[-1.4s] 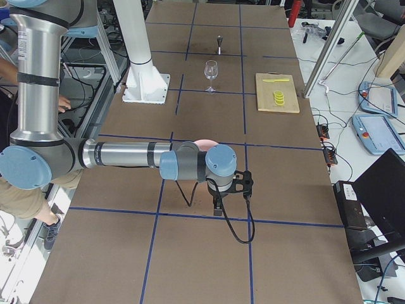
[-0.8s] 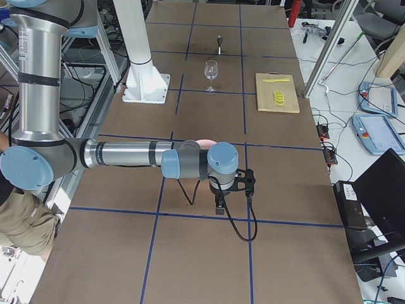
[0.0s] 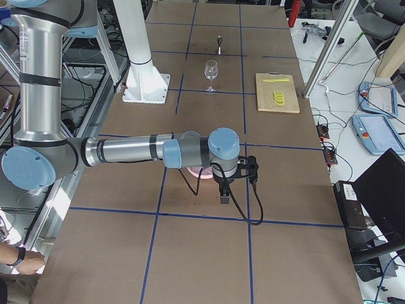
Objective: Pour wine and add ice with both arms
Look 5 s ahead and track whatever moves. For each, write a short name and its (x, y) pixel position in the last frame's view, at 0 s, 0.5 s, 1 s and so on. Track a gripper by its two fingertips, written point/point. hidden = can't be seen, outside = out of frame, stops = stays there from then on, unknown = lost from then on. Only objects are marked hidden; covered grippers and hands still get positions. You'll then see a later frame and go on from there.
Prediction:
robot's left gripper: outside outside (215, 7)/(215, 11) (207, 22)/(208, 27) (205, 31)/(206, 37) (208, 36)/(209, 43) (212, 42)/(213, 49) (213, 44)/(214, 51) (216, 43)/(217, 49) (219, 44)/(220, 51) (221, 44)/(222, 49)
robot's right gripper: (224, 176)/(225, 198) (226, 173)/(227, 196) (226, 172)/(227, 195) (227, 172)/(227, 194) (227, 171)/(227, 193) (228, 171)/(228, 193) (228, 170)/(229, 192) stops

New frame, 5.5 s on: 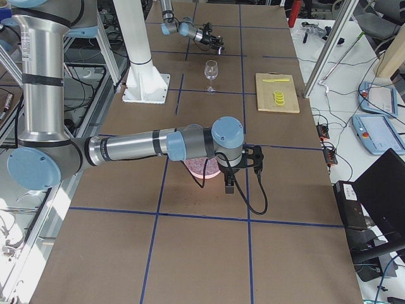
steel jigger: (220, 45) (220, 45) (221, 44) (223, 40) (226, 36) (228, 33) (228, 33) (228, 33) (227, 33) (222, 37) (218, 41)
robot's left gripper: (222, 45)/(222, 50) (221, 46)/(222, 50) (221, 47)/(222, 49) (223, 43)/(223, 45) (227, 39)/(228, 41) (233, 34)/(233, 36) (235, 31)/(235, 33) (233, 34)/(233, 35) (230, 37)/(229, 39) (225, 42)/(224, 44) (220, 48)/(218, 50)
robot's right gripper: (230, 167)/(230, 189) (230, 166)/(230, 188) (230, 164)/(229, 187) (230, 164)/(229, 186) (230, 154)/(229, 175) (227, 145)/(226, 164) (224, 144)/(223, 162) (214, 148)/(213, 165) (209, 149)/(208, 166) stops

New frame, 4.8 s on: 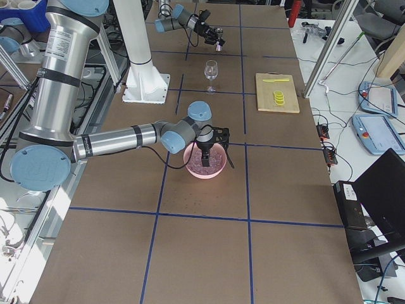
steel jigger: (219, 39) (214, 45) (212, 49) (213, 48) (214, 48) (215, 48) (216, 46) (217, 45) (217, 44) stops
robot's left gripper: (222, 46)/(220, 48) (217, 53)/(215, 55) (217, 52)/(216, 55) (219, 52)/(217, 55) (220, 51)/(218, 54) (221, 50)/(219, 53) (222, 47)/(221, 50) (223, 46)/(222, 48) stops

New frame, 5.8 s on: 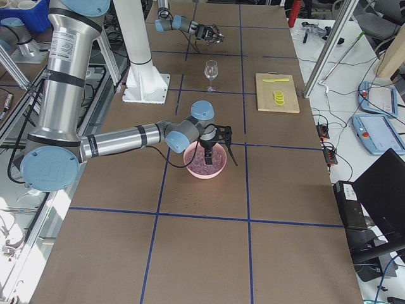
clear ice cube: (205, 166) (205, 166) (205, 166) (205, 166) (205, 163) (207, 157) (209, 145) (212, 130) (214, 114) (216, 111) (216, 110)
robot's right gripper: (210, 147)/(210, 164) (209, 151)/(209, 167) (207, 154)/(206, 170) (206, 158)/(205, 168) (205, 161)/(205, 166) (207, 156)/(207, 160) (210, 142)/(210, 146) (211, 125)/(211, 130) (214, 111)/(214, 116) (215, 108)/(215, 113) (216, 107)/(216, 112)

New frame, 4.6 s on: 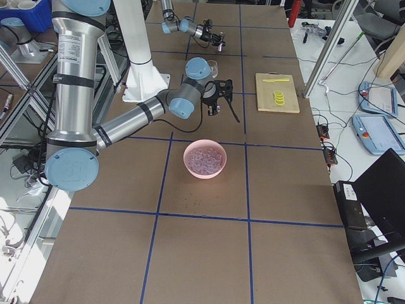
clear ice cube: (216, 111) (216, 110) (217, 105) (218, 94) (219, 85) (219, 82) (218, 79) (216, 75) (214, 70) (211, 65) (209, 62)
robot's left gripper: (223, 44)/(223, 46) (223, 44)/(223, 46) (224, 44)/(224, 45) (224, 45)/(224, 46) (224, 44)/(224, 46) (223, 43)/(224, 47) (222, 41)/(222, 48) (220, 42)/(219, 50) (215, 40)/(214, 47) (209, 41)/(207, 48) (205, 38)/(203, 44)
robot's right gripper: (215, 108)/(215, 113) (216, 107)/(216, 112) (216, 105)/(216, 110) (219, 95)/(219, 100) (220, 80)/(219, 85) (218, 77)/(218, 82) (218, 74)/(218, 79) (217, 71)/(217, 76) (216, 64)/(216, 69) (212, 59)/(212, 63) (208, 58)/(208, 63)

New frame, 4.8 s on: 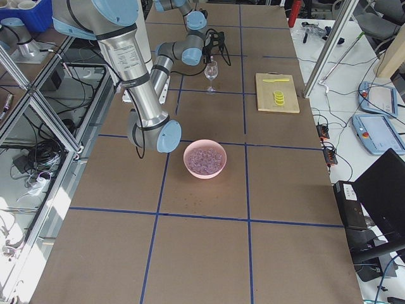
clear ice cube: (209, 62) (208, 61) (207, 60) (209, 64) (210, 70) (211, 75) stops
robot's left gripper: (205, 39)/(204, 45) (203, 35)/(201, 41) (204, 30)/(202, 36) (204, 27)/(202, 33) (211, 19)/(208, 25) (223, 13)/(220, 19) (235, 8)/(232, 16) outside/(238, 5) outside outside outside
robot's right gripper: (209, 58)/(209, 62) (206, 59)/(206, 63) (206, 57)/(206, 61) (209, 50)/(208, 63) (214, 50)/(213, 64) (225, 67)/(225, 80) (233, 98)/(237, 111) (242, 133)/(249, 149) (239, 173)/(247, 193) (233, 189)/(237, 211) (227, 196)/(228, 220)

